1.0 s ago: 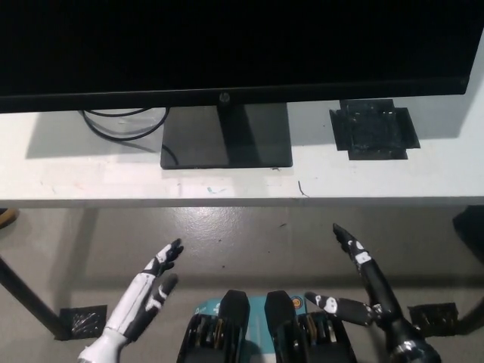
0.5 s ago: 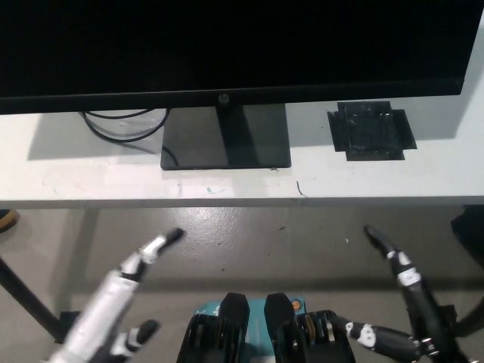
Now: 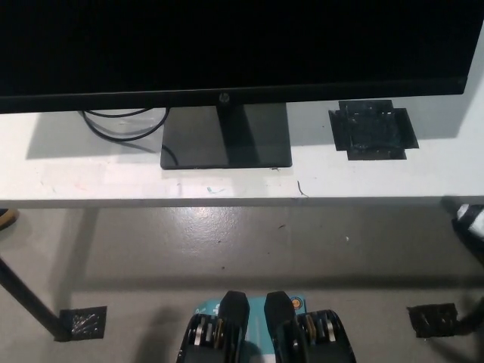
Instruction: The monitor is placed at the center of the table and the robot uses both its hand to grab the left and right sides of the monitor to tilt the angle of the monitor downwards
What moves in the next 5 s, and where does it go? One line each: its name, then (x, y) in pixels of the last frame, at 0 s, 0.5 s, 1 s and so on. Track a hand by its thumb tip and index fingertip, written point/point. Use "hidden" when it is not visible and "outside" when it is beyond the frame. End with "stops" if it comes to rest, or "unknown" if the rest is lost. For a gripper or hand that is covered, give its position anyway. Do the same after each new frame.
left robot hand: outside outside outside outside outside outside outside (20, 90)/(2, 54) (15, 81)/(2, 46) (14, 72)/(2, 37) (20, 65)/(4, 33)
right robot hand: (458, 302)/(444, 200) (468, 122)/(482, 78) (458, 83)/(482, 42) (442, 79)/(480, 37) (423, 81)/(470, 35) (440, 85)/(482, 39) (437, 81)/(477, 35) (418, 92)/(460, 51) (434, 98)/(464, 57) outside outside

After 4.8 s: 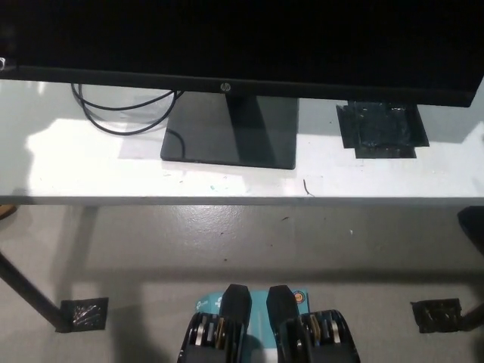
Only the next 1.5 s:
left robot hand: (16, 65)/(2, 32) (27, 65)/(5, 34) (31, 76)/(6, 49) (32, 157)/(12, 121)

